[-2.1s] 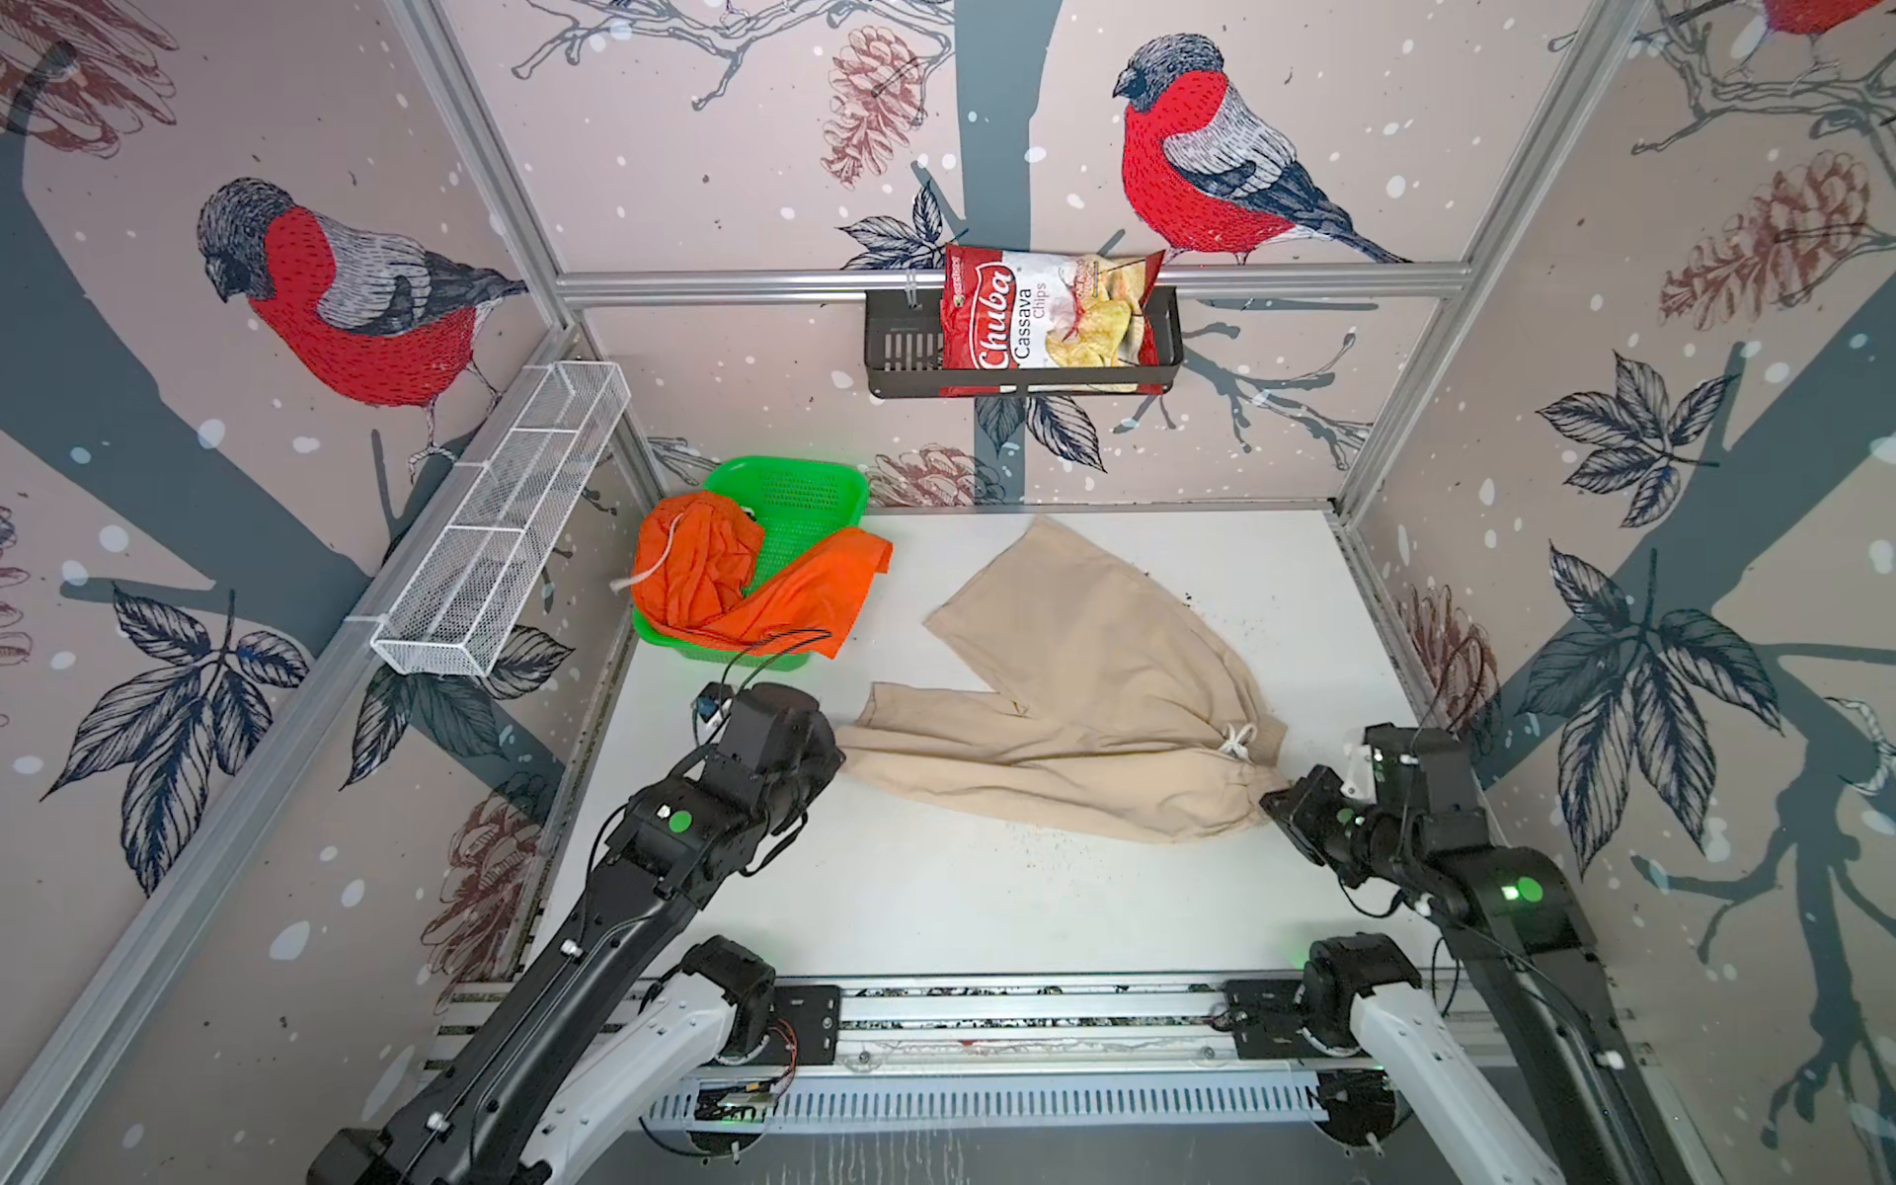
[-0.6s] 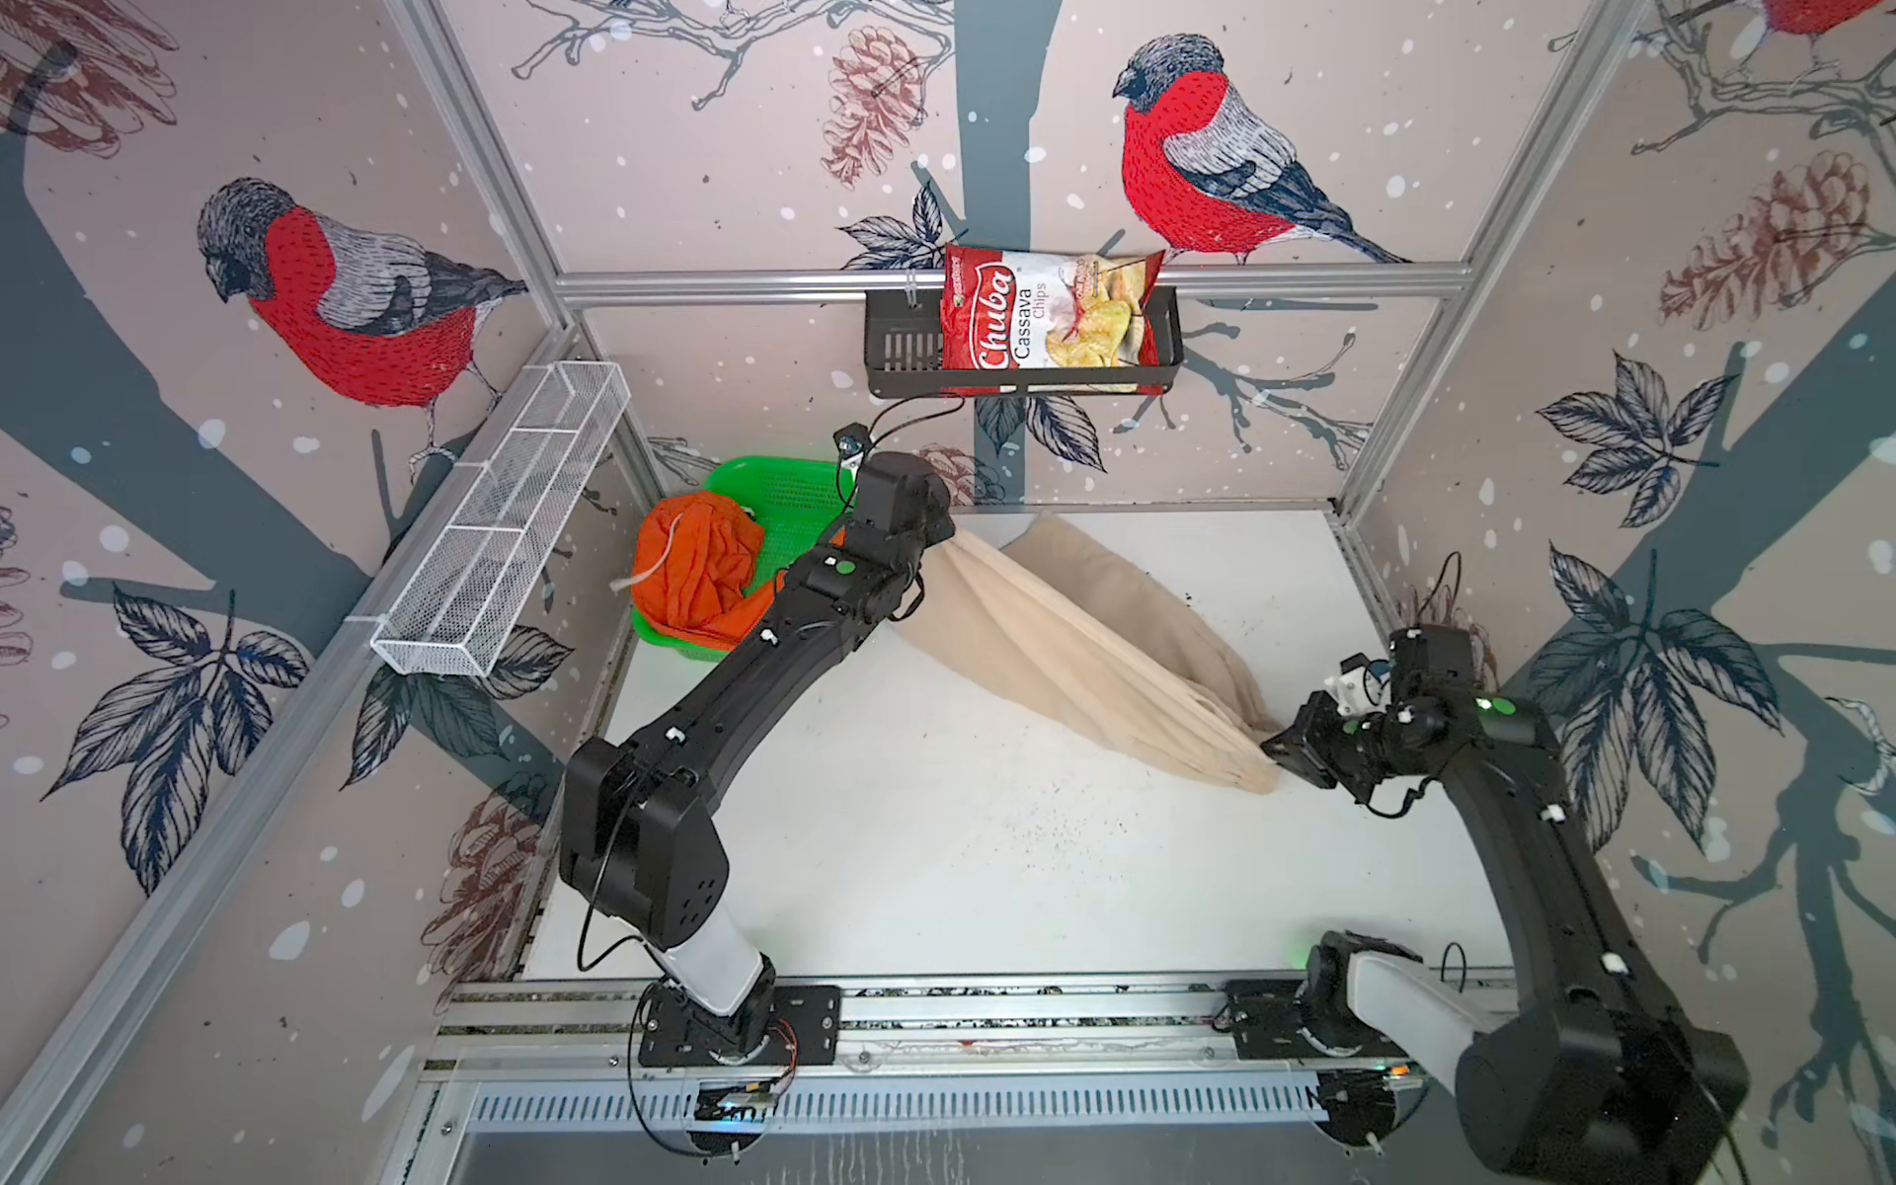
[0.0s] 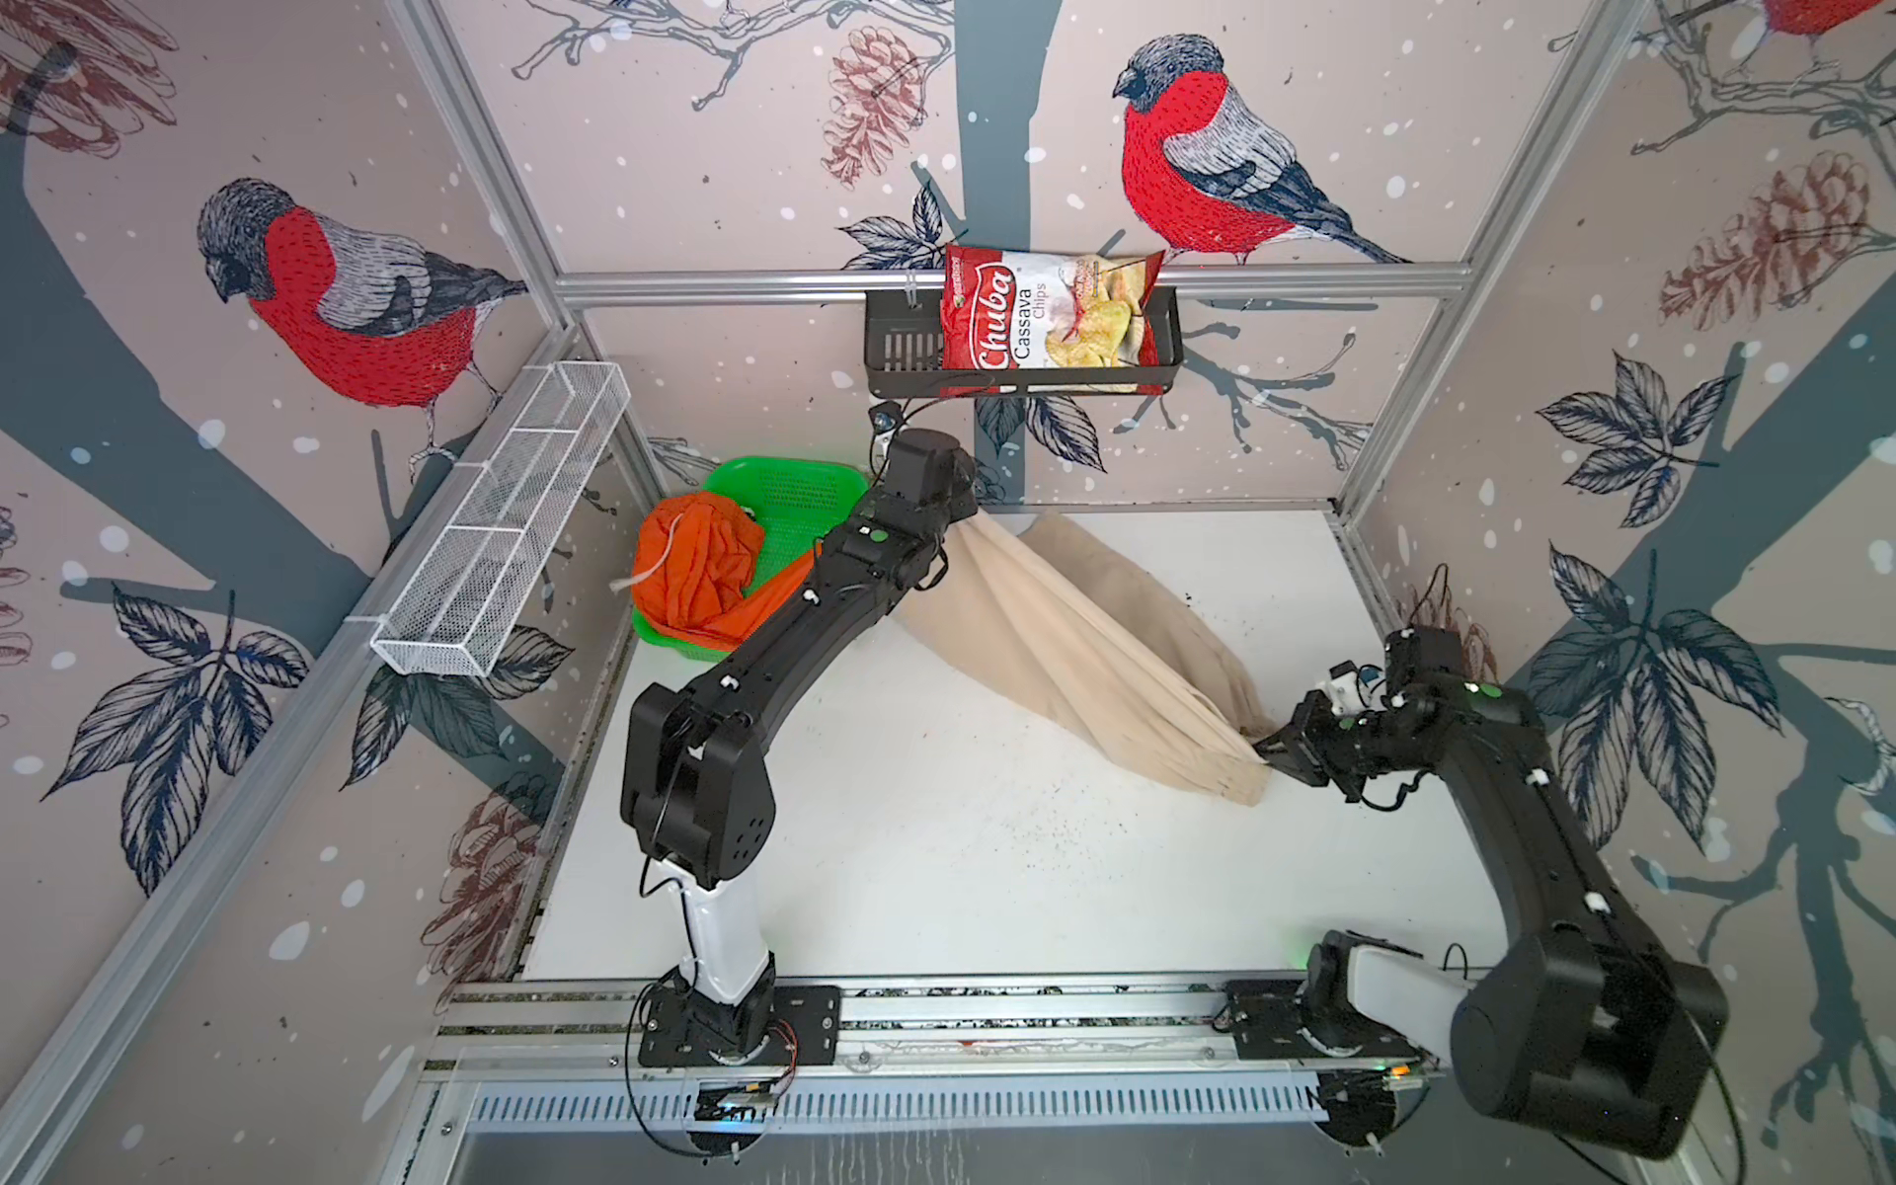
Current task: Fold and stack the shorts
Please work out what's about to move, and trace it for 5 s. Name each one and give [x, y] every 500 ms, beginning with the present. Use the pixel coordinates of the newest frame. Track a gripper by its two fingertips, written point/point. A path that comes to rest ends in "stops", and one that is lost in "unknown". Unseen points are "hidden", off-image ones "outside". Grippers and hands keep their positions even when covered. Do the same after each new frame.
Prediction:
beige shorts: [1090, 652] [1098, 644] [1104, 643] [1107, 645] [1101, 659] [1090, 680] [1078, 702] [1056, 729] [1043, 736] [1033, 735] [1026, 731]
robot's left gripper: [934, 471]/[934, 471] [971, 460]/[972, 460] [993, 468]/[994, 468] [995, 496]/[1033, 490] [999, 545]/[1012, 545] [1002, 611]/[1002, 611] [938, 706]/[938, 706] [908, 677]/[947, 680] [960, 624]/[990, 640] [1156, 711]/[1179, 765] [1236, 782]/[1244, 846]
robot's right gripper: [1254, 751]/[1255, 752] [1265, 730]/[1266, 732] [1267, 714]/[1268, 715] [1270, 654]/[1293, 689] [1224, 649]/[1247, 668] [1209, 705]/[1226, 719] [1194, 740]/[1218, 757] [1250, 674]/[1285, 699] [1248, 726]/[1281, 758] [1260, 690]/[1288, 722] [1303, 702]/[1324, 741]

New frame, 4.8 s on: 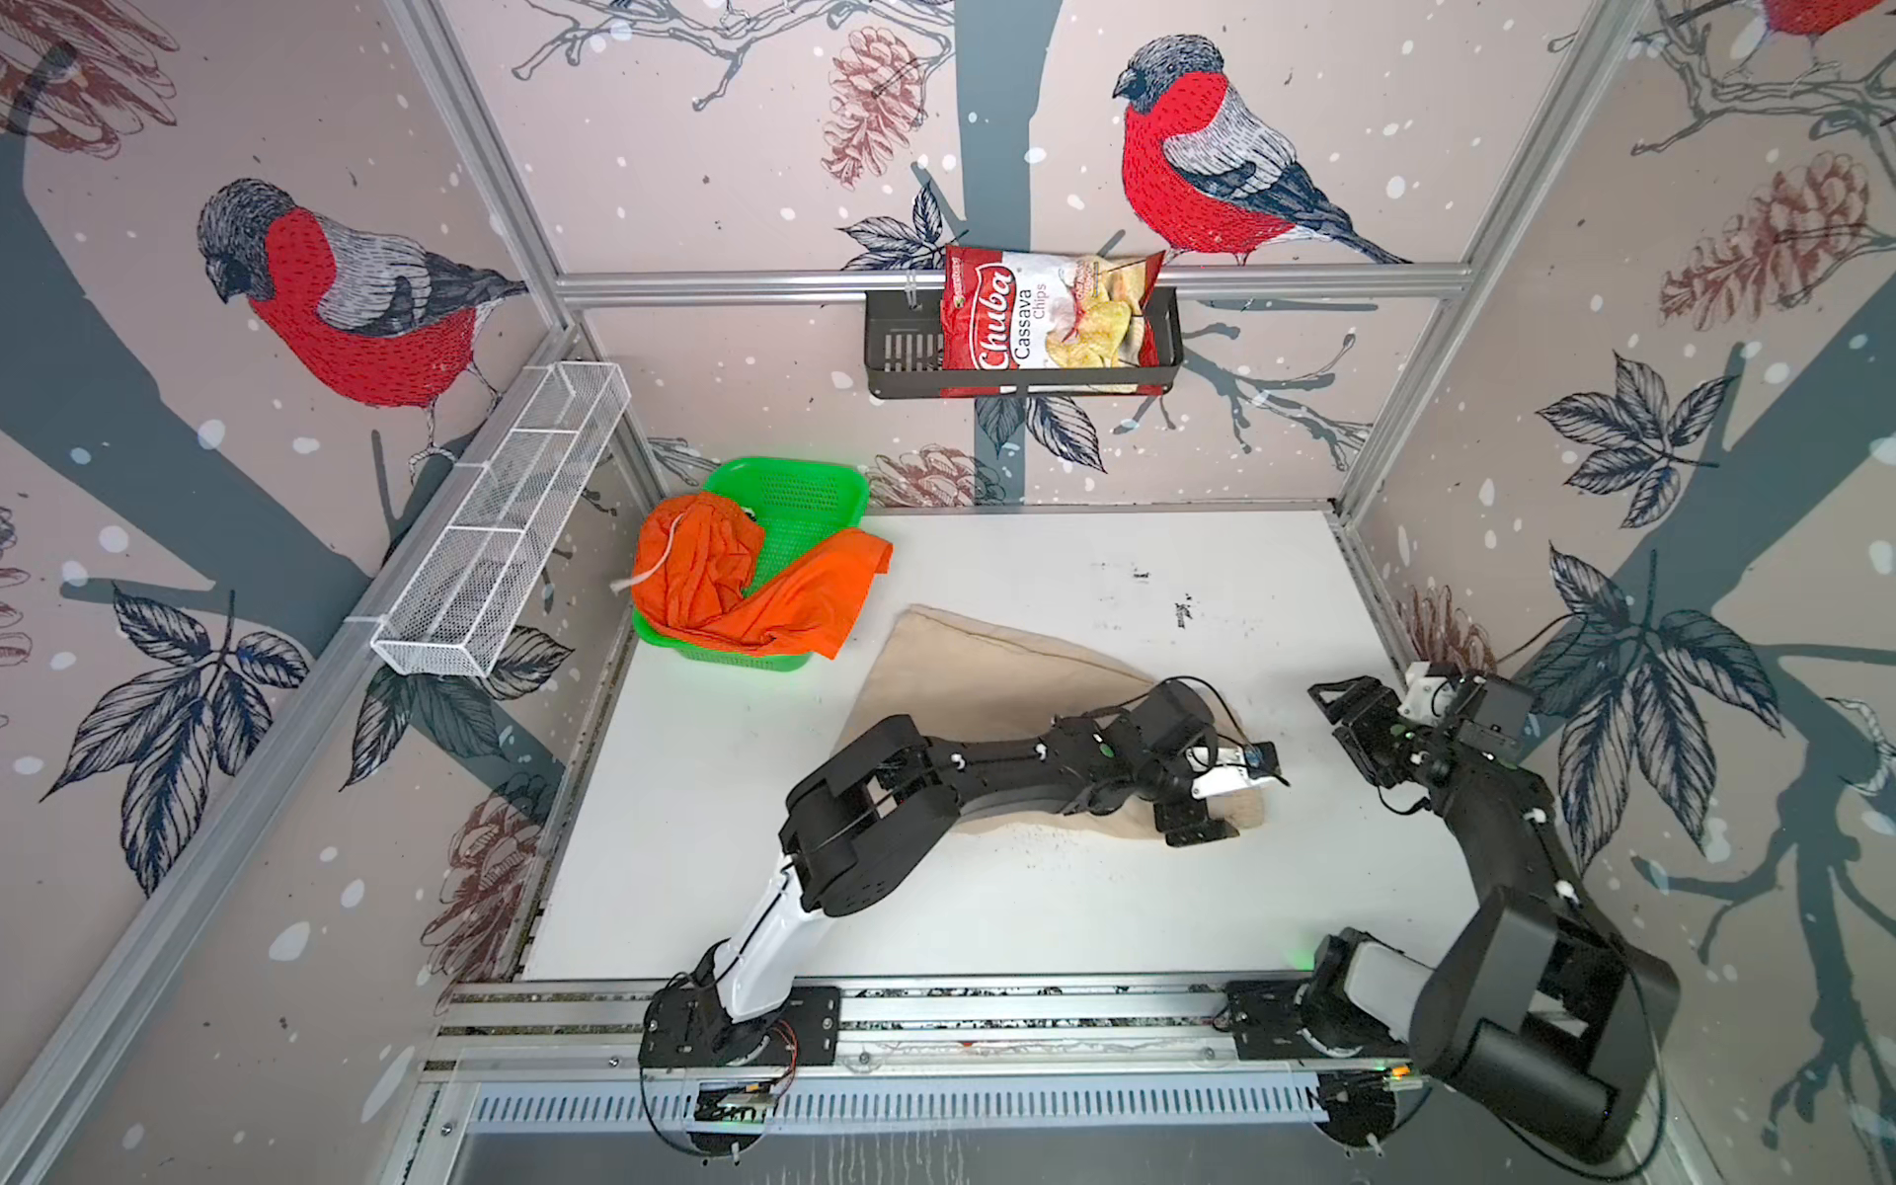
beige shorts: [1028, 732] [1022, 729] [1019, 726] [1022, 720] [1143, 699] [1126, 698] [1108, 697] [1090, 696] [1137, 665] [1184, 634] [1221, 615]
robot's left gripper: [1228, 768]/[1239, 831] [1226, 791]/[1232, 822] [1214, 772]/[1217, 780] [1209, 753]/[1226, 791] [1087, 677]/[1120, 699] [1010, 722]/[1034, 727] [1012, 725]/[1026, 728] [968, 718]/[999, 721] [873, 727]/[909, 723] [859, 724]/[897, 719] [810, 671]/[861, 656]
robot's right gripper: [1312, 690]/[1335, 727] [1288, 710]/[1309, 754] [1226, 728]/[1237, 776] [1220, 722]/[1224, 735] [1293, 634]/[1299, 638] [1210, 563]/[1217, 565] [1119, 573]/[1125, 574] [1002, 640]/[1045, 643] [983, 697]/[1035, 686] [1091, 661]/[1140, 658] [1133, 603]/[1186, 601]

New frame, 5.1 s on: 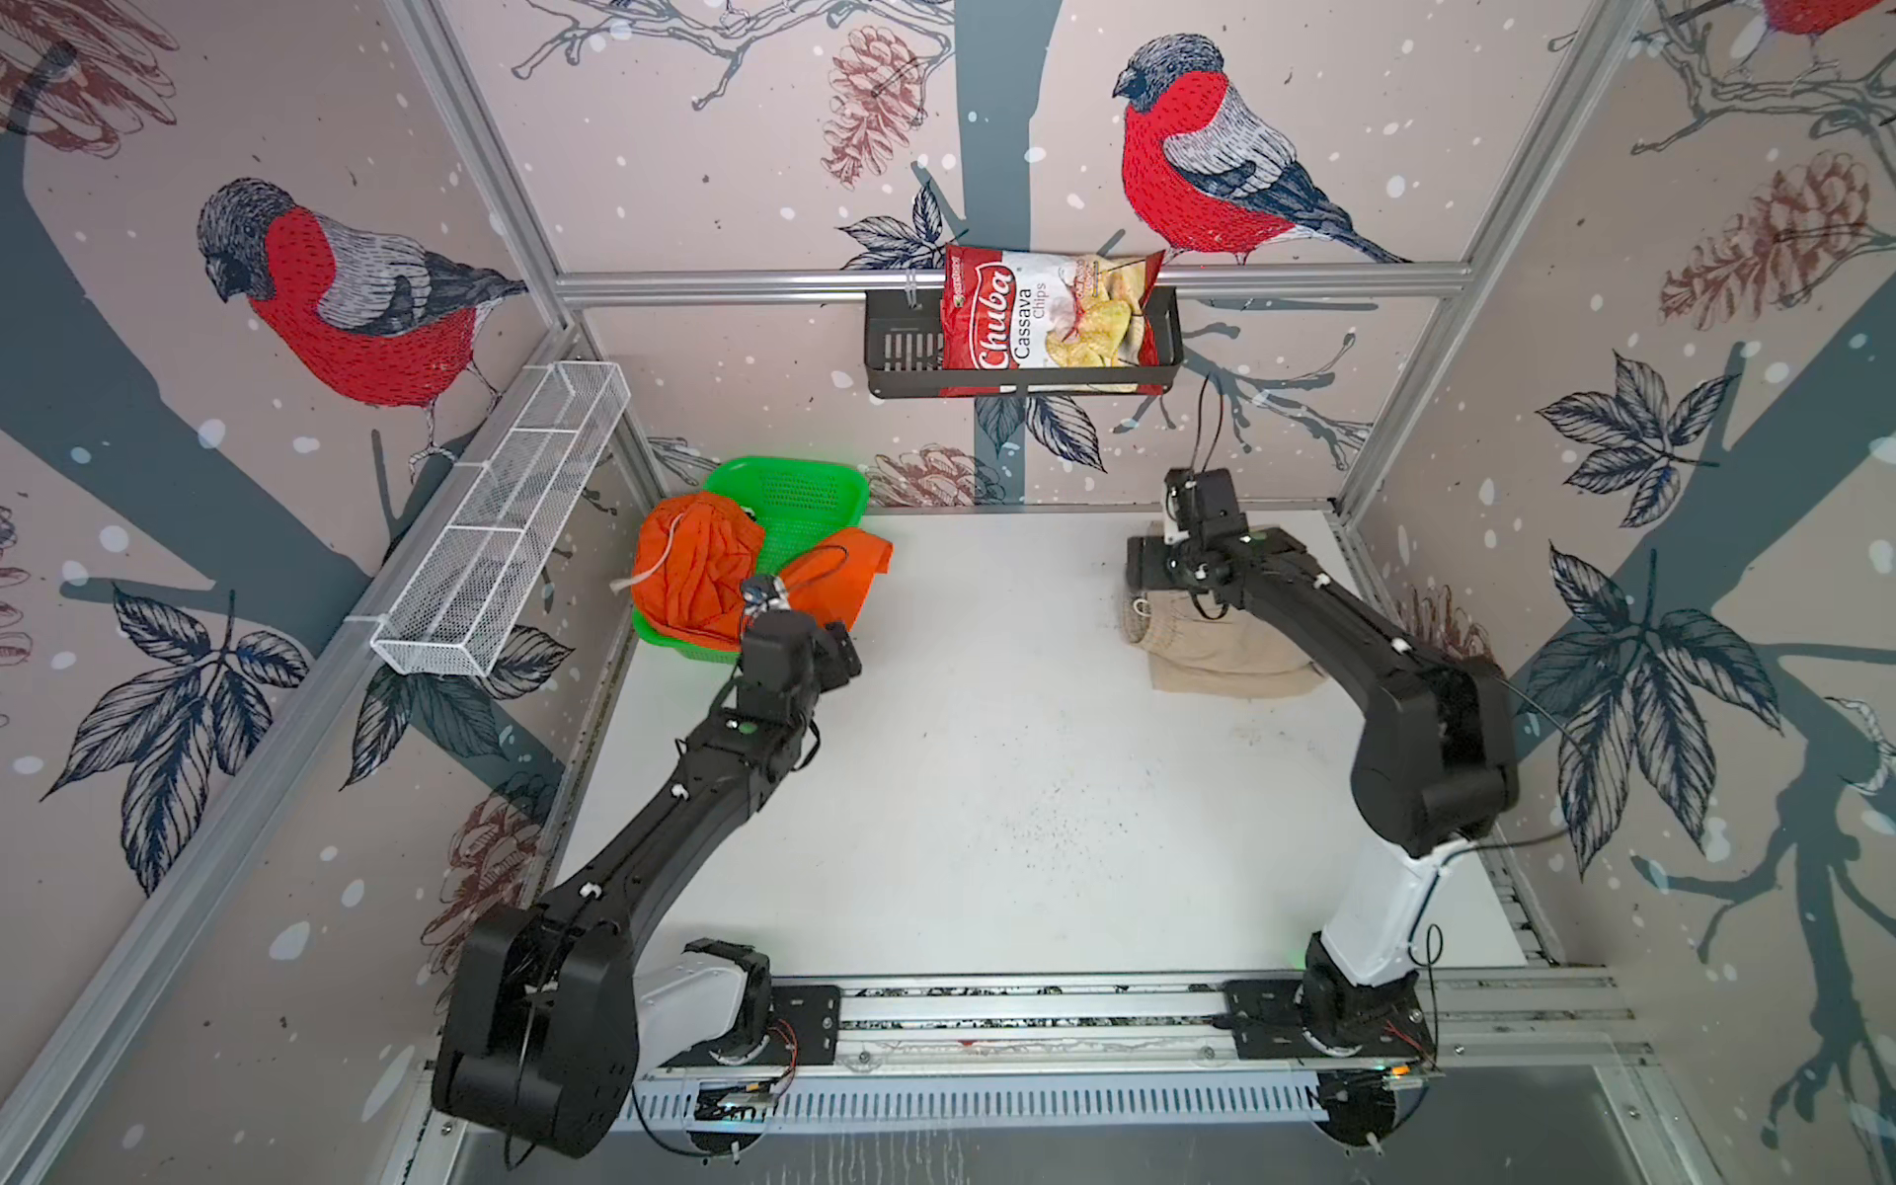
orange shorts: [746, 584] [746, 584] [755, 584] [760, 584] [835, 588] [958, 595] [975, 691] [942, 767] stops
robot's left gripper: [780, 644]/[837, 624] [700, 601]/[760, 574] [646, 559]/[703, 540] [689, 547]/[695, 545] [743, 415]/[744, 415] [943, 354]/[944, 354] [944, 541]/[944, 542] [865, 607]/[932, 623] [864, 727]/[924, 732] [881, 712]/[941, 718] [910, 662]/[974, 676]
robot's right gripper: [1128, 563]/[1183, 560] [1042, 642]/[1095, 632] [1000, 686]/[1048, 678] [999, 680]/[1043, 675] [1017, 628]/[1060, 626] [1077, 563]/[1118, 566] [1075, 614]/[1115, 616] [1082, 601]/[1130, 600] [996, 671]/[1046, 670] [974, 645]/[1018, 653] [1036, 667]/[1079, 681]

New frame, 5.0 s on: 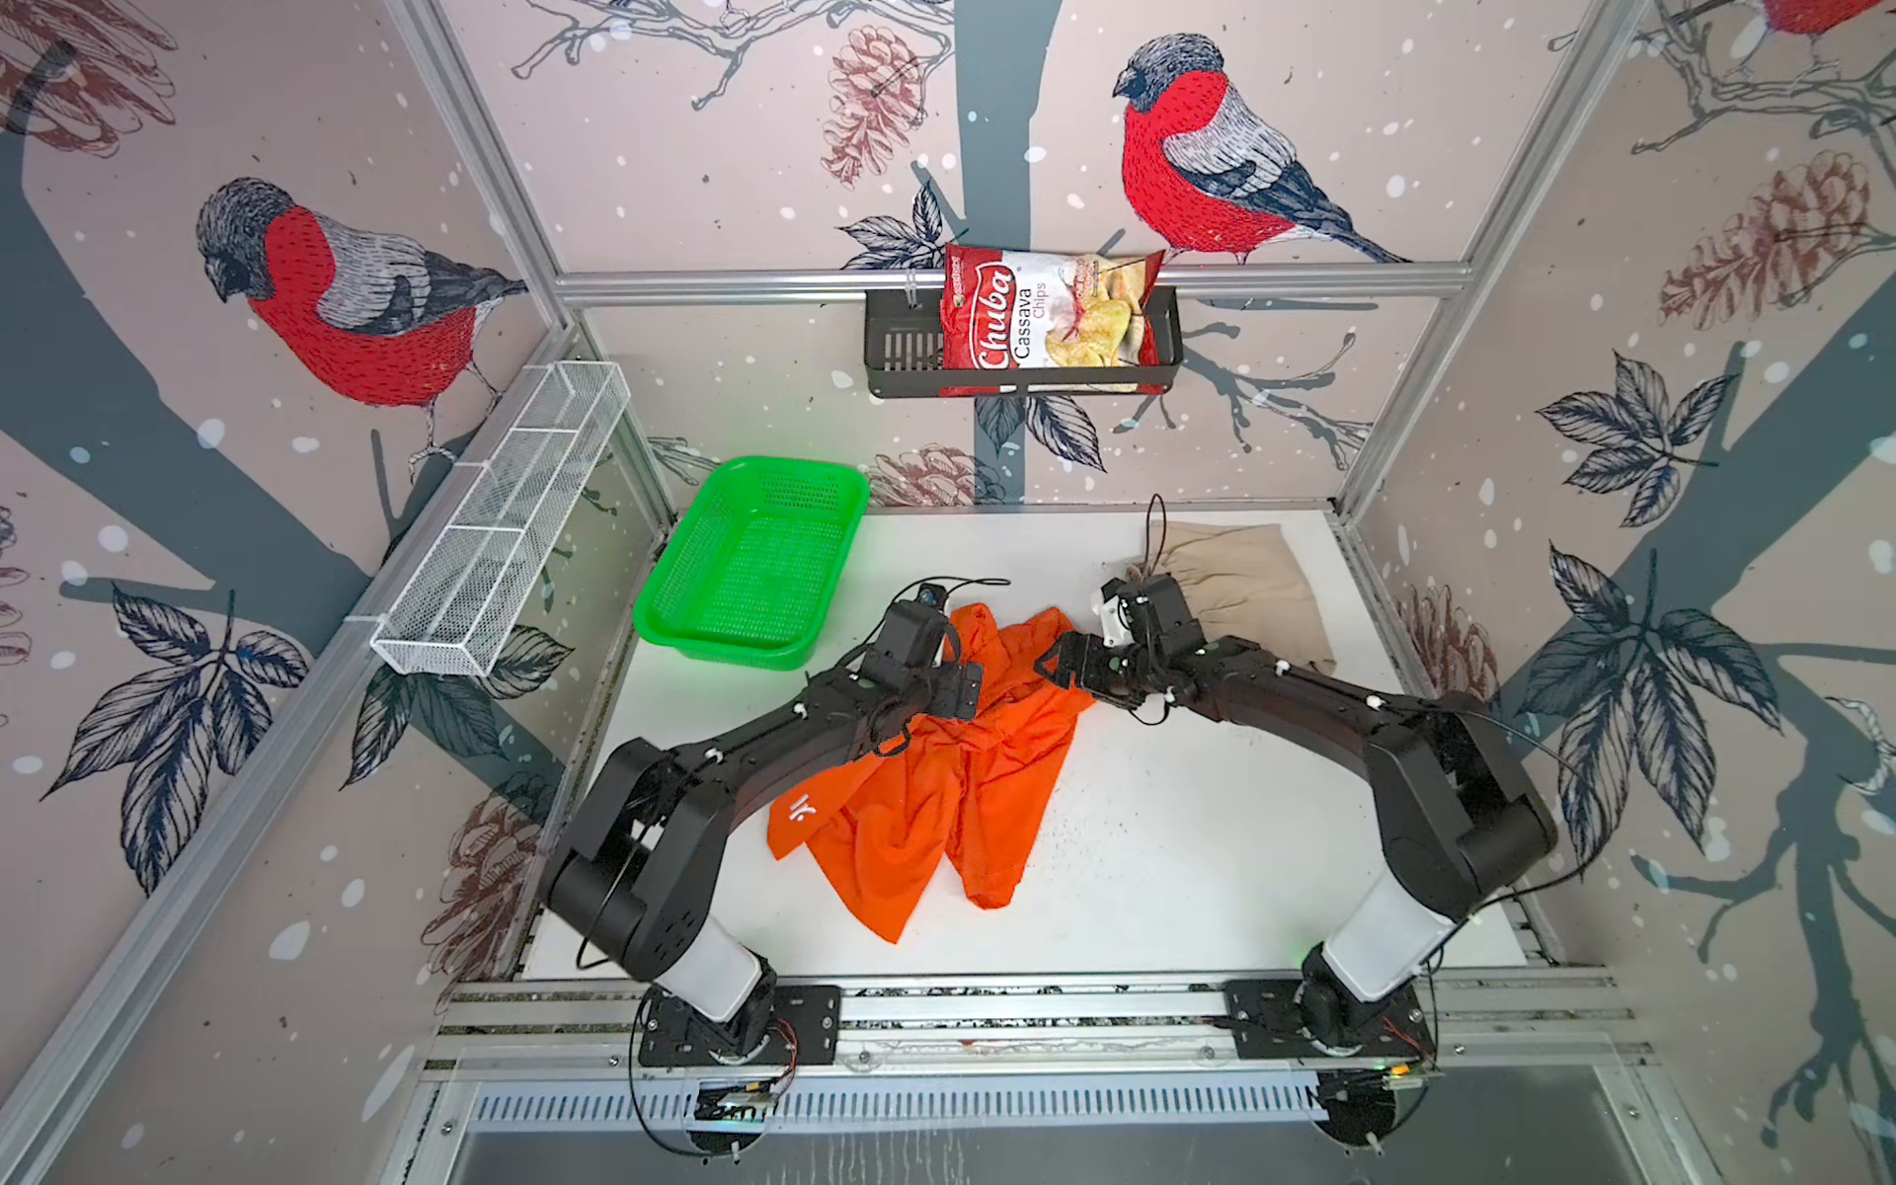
orange shorts: [942, 761] [948, 752] [948, 750] [948, 747] [955, 732] [959, 727] [962, 726] [982, 721] [1001, 706] [1021, 676] [1043, 643]
robot's left gripper: [910, 662]/[974, 676] [906, 629]/[959, 647] [930, 620]/[930, 620] [924, 610]/[925, 610] [916, 584]/[917, 584] [927, 571]/[928, 571] [937, 580]/[938, 580] [919, 621]/[928, 624] [919, 663]/[956, 679] [941, 663]/[955, 672] [894, 577]/[896, 577]
robot's right gripper: [1036, 667]/[1079, 681] [1051, 680]/[1094, 693] [1077, 648]/[1119, 661] [1137, 625]/[1176, 644] [1168, 582]/[1208, 600] [1039, 671]/[1078, 630] [993, 652]/[1013, 621] [1043, 574]/[1044, 571] [1057, 534]/[1059, 531] [1087, 509]/[1089, 506] [1198, 526]/[1201, 523]

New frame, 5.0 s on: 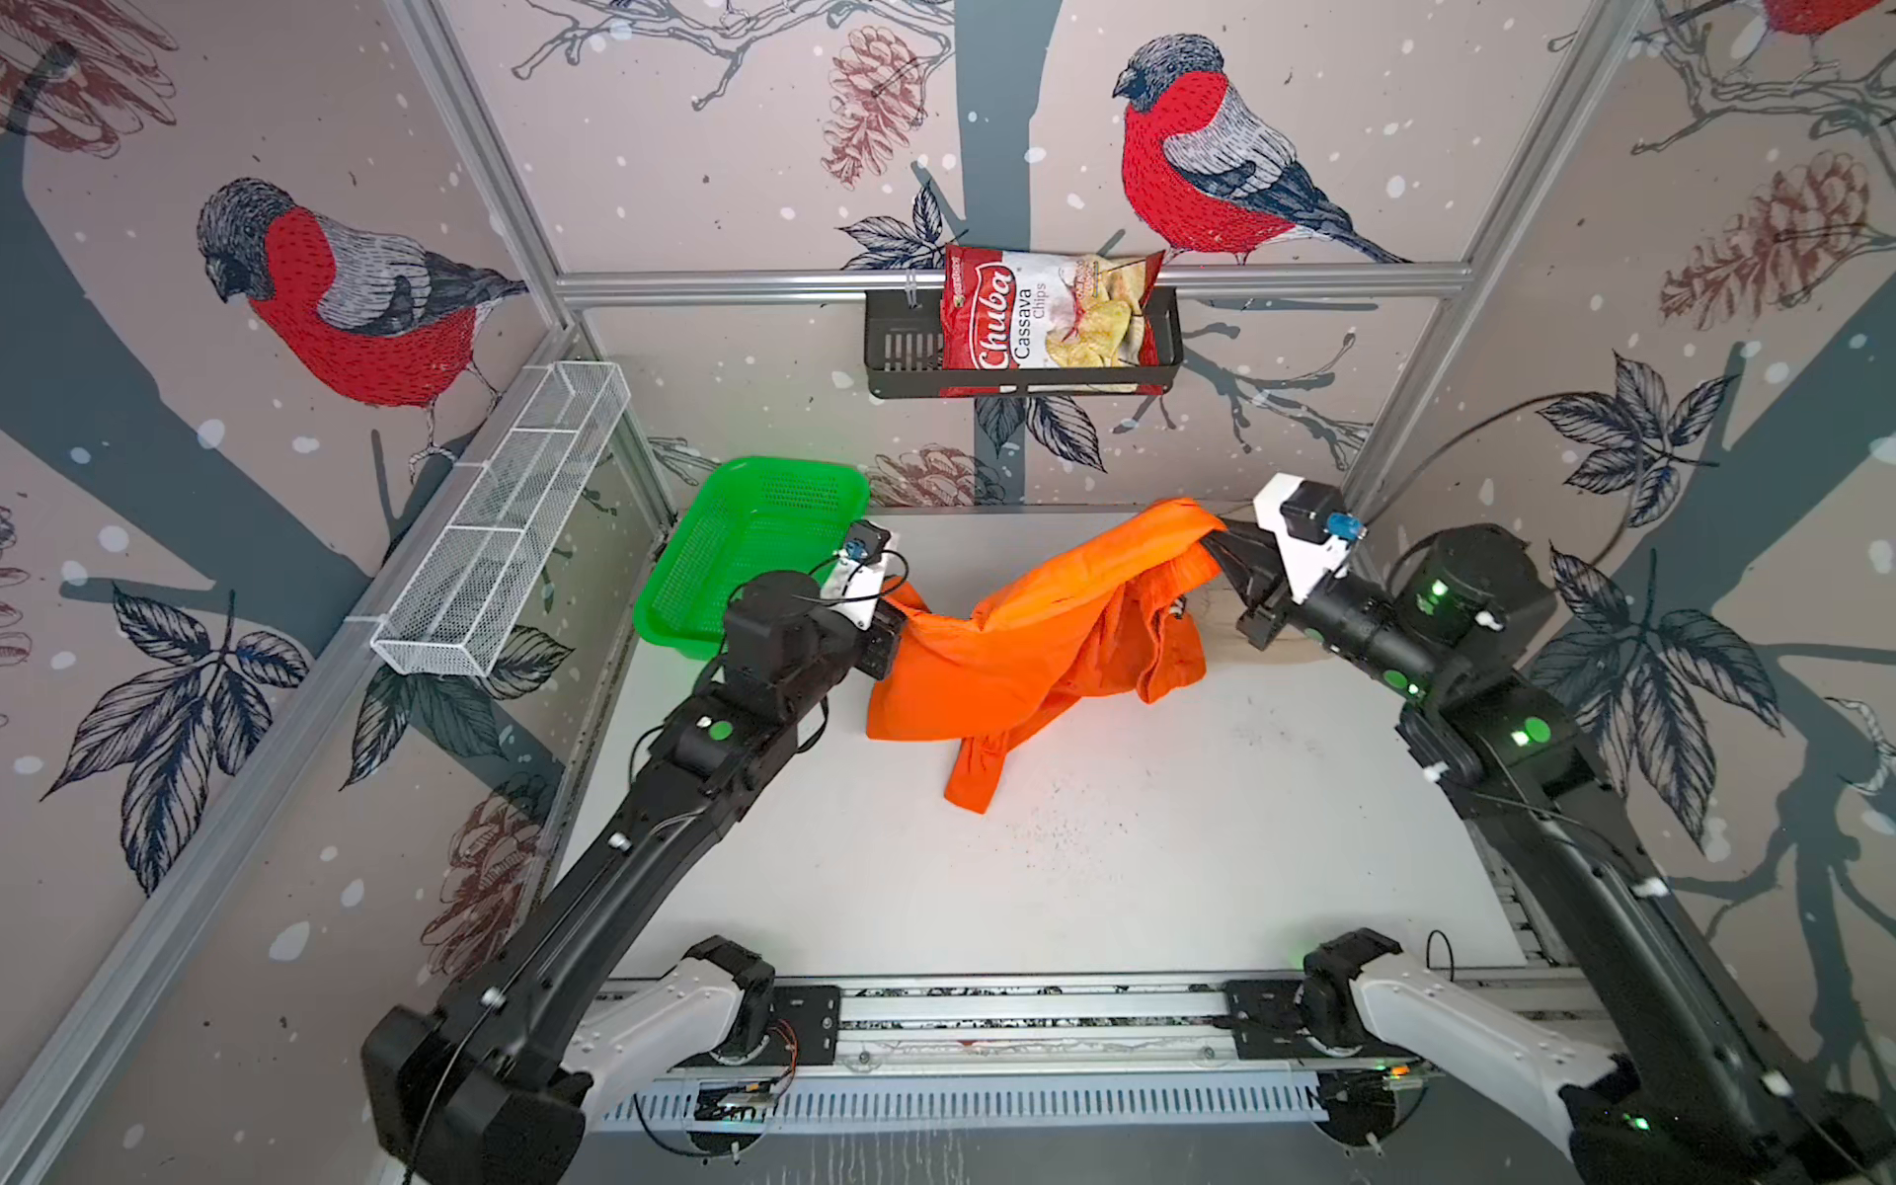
orange shorts: [1043, 643] [1024, 653] [990, 548] [1002, 611] [1005, 668] [998, 700] [998, 705] [1000, 709] [1003, 720] [1006, 730] [1014, 750]
robot's left gripper: [894, 577]/[896, 577] [787, 528]/[789, 529] [804, 376]/[805, 377] [832, 564]/[833, 566] [878, 775]/[878, 777] [866, 781]/[874, 859] [893, 721]/[937, 778] [880, 720]/[932, 735] [860, 766]/[881, 760] [854, 776]/[859, 773] [836, 771]/[853, 760]
robot's right gripper: [1198, 526]/[1201, 523] [1272, 543]/[1275, 539] [1141, 368]/[1143, 366] [1150, 575]/[1151, 572] [1114, 751]/[1113, 748] [1119, 817]/[1123, 765] [1060, 785]/[1079, 773] [1119, 797]/[1139, 799] [1090, 789]/[1107, 789] [1122, 811]/[1140, 816] [1138, 774]/[1172, 786]

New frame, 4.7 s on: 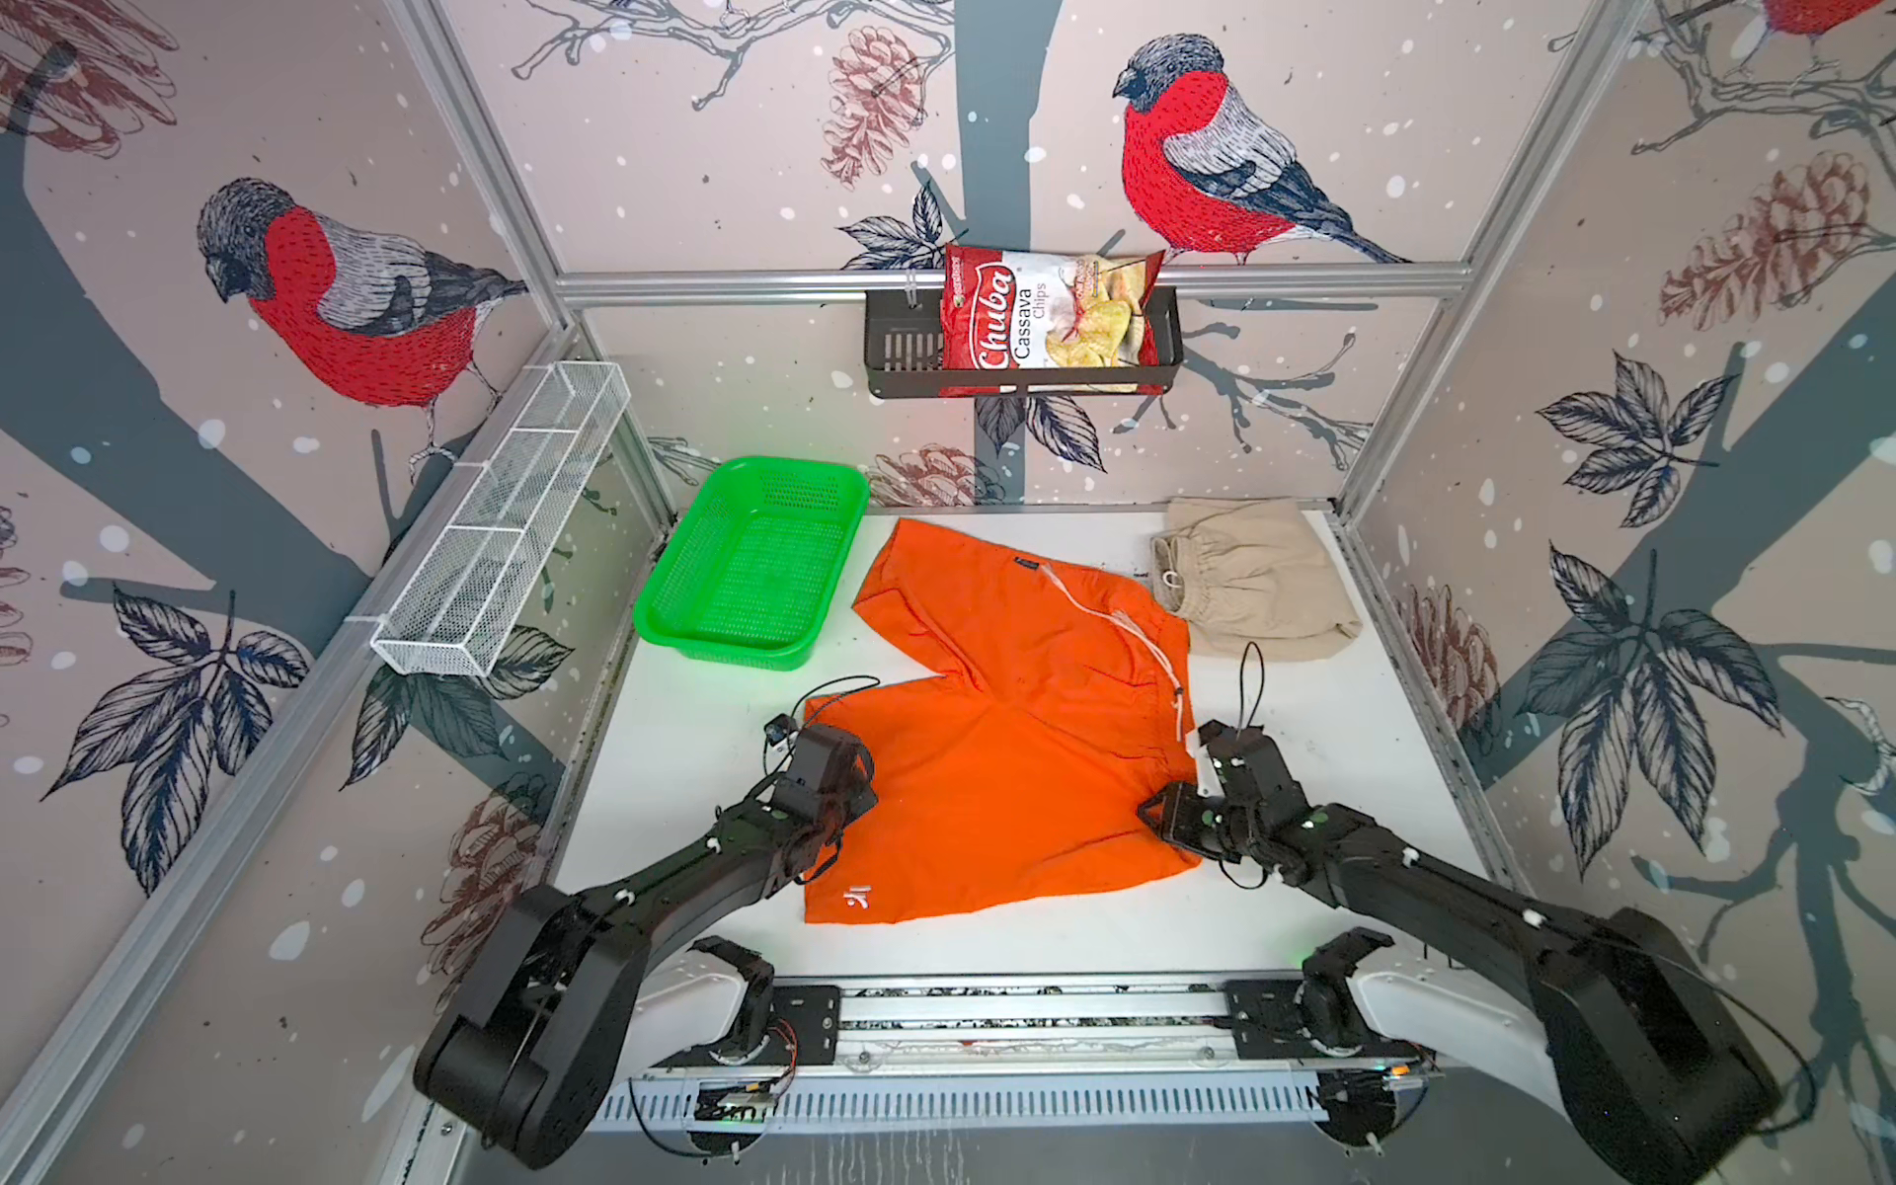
orange shorts: [1007, 735] [1018, 760] [1022, 770] [1022, 770] [1021, 770] [1019, 770] [1019, 771] [1019, 773] [1019, 773] [1018, 767] [1013, 738]
robot's left gripper: [844, 790]/[849, 786] [842, 728]/[860, 717] [787, 726]/[803, 712] [783, 723]/[799, 708] [779, 709]/[797, 694] [809, 707]/[828, 693] [826, 677]/[846, 664] [808, 667]/[829, 654] [841, 672]/[859, 662] [916, 677]/[931, 670] [873, 681]/[888, 672]
robot's right gripper: [1143, 815]/[1164, 823] [1088, 706]/[1122, 713] [919, 632]/[951, 622] [886, 635]/[914, 625] [847, 679]/[867, 666] [894, 652]/[917, 639] [890, 659]/[916, 649] [863, 712]/[884, 701] [902, 688]/[922, 678] [1025, 621]/[1053, 627] [1033, 567]/[1061, 577]

